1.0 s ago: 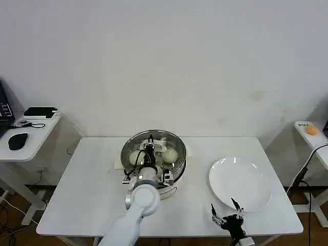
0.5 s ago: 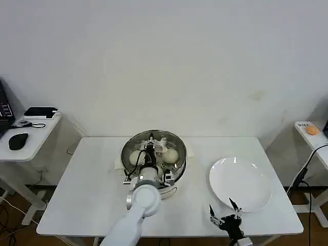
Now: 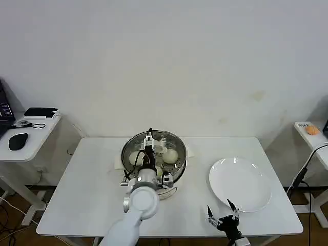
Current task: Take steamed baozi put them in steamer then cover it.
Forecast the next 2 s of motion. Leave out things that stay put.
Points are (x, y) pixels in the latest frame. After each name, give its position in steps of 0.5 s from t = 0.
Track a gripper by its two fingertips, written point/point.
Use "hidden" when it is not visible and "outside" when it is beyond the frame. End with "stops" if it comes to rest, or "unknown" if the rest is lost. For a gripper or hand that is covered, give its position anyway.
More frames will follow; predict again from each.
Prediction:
robot's left gripper: (154, 131)/(155, 144) (150, 135)/(153, 149) (127, 142)/(138, 154) (85, 168)/(106, 172) (75, 185)/(96, 184)
robot's right gripper: (209, 203)/(225, 198) (206, 205)/(223, 199) (209, 205)/(226, 199) (207, 200)/(225, 195) (206, 196)/(224, 191)

